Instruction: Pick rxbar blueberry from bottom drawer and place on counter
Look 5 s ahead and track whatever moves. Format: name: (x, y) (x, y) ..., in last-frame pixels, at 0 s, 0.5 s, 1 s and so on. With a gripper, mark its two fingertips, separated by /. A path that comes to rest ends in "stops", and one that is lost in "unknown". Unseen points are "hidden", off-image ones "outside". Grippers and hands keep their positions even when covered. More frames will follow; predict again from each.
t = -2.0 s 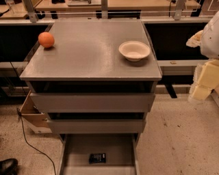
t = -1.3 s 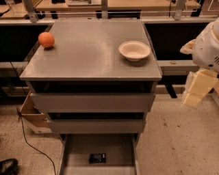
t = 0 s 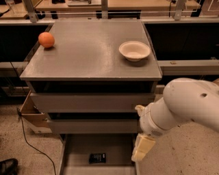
robot gripper: (136, 108)/(135, 160) (127, 117)/(126, 169) (122, 122)/(121, 171) (119, 125)/(117, 169) (118, 131)/(116, 171) (117, 133)/(114, 171) (115, 133)/(111, 168) (113, 134)/(107, 168) (111, 137)/(105, 170) (109, 140)/(103, 172) (107, 144)/(101, 174)

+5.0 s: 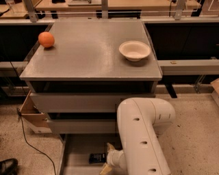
dark blue rxbar blueberry bar: (98, 158) (98, 158) (98, 158) (97, 159) (95, 162) (98, 159) (100, 156) (103, 156) (108, 156) (115, 155) (122, 151)
robot gripper: (107, 144)/(101, 174) (105, 145)/(97, 174) (102, 148)/(93, 173) (98, 151)/(91, 170) (94, 156)/(90, 167) (96, 155)/(93, 163) (97, 154)/(96, 158) (100, 154)/(99, 157) (105, 154)/(104, 157) (112, 153)/(111, 156) (119, 149)/(118, 152)

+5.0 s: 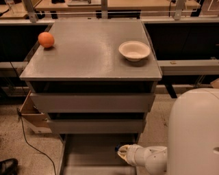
dark blue rxbar blueberry bar: (122, 151) (127, 150) (129, 146) (130, 142) (131, 137) (136, 124) (141, 112) (143, 109) (143, 107) (138, 93) (129, 79)
robot gripper: (119, 149)/(118, 152) (123, 148)/(122, 151) (125, 144)/(124, 148) (127, 140)/(125, 143) (128, 135)/(127, 138) (133, 122)/(131, 126) (137, 109)/(136, 113) (139, 106)/(138, 110) (139, 105)/(137, 108) (134, 90)/(133, 94) (124, 76)/(123, 81)

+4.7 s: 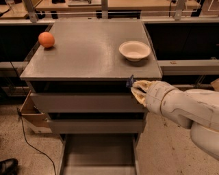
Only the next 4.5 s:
dark blue rxbar blueberry bar: (137, 87) (125, 75) (111, 66) (99, 60) (93, 60) (90, 62) (89, 66) (90, 69) stops
robot gripper: (133, 84)/(131, 89) (120, 72)/(118, 77) (106, 63)/(105, 68) (92, 58)/(91, 63) (87, 58)/(86, 63) (84, 60)/(83, 65) (85, 52)/(82, 78) (89, 41)/(84, 91) (98, 34)/(92, 89) (104, 28)/(98, 86)

